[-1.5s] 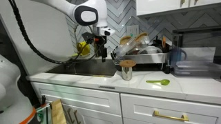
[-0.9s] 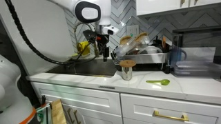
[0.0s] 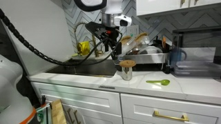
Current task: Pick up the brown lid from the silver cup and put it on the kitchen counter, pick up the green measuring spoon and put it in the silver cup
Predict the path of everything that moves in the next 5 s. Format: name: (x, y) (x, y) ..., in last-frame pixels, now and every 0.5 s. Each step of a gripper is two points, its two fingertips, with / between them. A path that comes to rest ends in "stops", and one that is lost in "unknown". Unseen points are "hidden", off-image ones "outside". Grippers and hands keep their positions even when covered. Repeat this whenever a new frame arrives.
gripper: (115, 59)/(107, 52) (121, 62)/(111, 51) (122, 63)/(112, 52) (133, 73)/(122, 61) (138, 75)/(127, 62) (138, 71)/(130, 57) (137, 71)/(132, 57) (136, 72)/(132, 61) (135, 70)/(132, 59) (134, 67)/(133, 60) (134, 65)/(133, 60)

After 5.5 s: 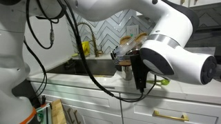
brown round lid: (127, 63) (128, 60) (130, 57) (138, 57) (148, 69) (149, 75) (150, 78) stops
gripper: (134, 63)/(134, 60) (134, 60)/(134, 59) (136, 56)/(136, 54) (149, 55)/(148, 53) (161, 69)/(160, 66) (158, 72)/(157, 70) (157, 72)/(156, 70) (156, 72)/(154, 69) (162, 73)/(154, 63) (169, 72)/(158, 61) (172, 76)/(162, 64)

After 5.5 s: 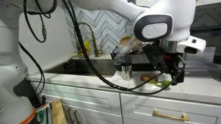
green measuring spoon: (160, 83) (160, 83) (160, 83) (160, 83) (163, 82) (164, 75) (164, 73) (157, 68) (151, 56) (147, 51) (143, 50)
gripper: (174, 84)/(164, 72) (166, 86)/(160, 74) (163, 89)/(160, 79) (164, 86)/(162, 81) (167, 83)/(166, 81) (167, 73)/(166, 71) (167, 74)/(167, 73) (159, 68)/(159, 67) (155, 57)/(155, 56) (150, 50)/(151, 49) (148, 50)/(148, 49)

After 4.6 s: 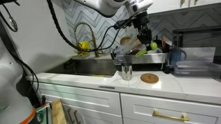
green measuring spoon: (147, 50) (142, 50) (137, 50) (133, 54) (132, 56) (131, 56) (131, 54) (132, 56) (131, 60) (130, 61) (130, 63)
gripper: (150, 50)/(150, 49) (146, 50)/(146, 50) (139, 50)/(140, 50) (135, 54)/(136, 54) (134, 56)/(135, 56) (133, 56)/(134, 56) (132, 54)/(134, 53) (133, 56)/(135, 55) (132, 60)/(134, 59) (131, 61)/(133, 61) (131, 63)/(133, 62)

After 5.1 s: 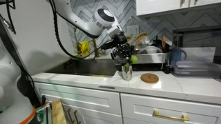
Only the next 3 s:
gripper: (131, 63)/(133, 62) (129, 63)/(135, 61) (125, 60)/(137, 55) (128, 51)/(138, 46) (131, 44)/(137, 37) (128, 45)/(133, 40) (127, 44)/(132, 39)

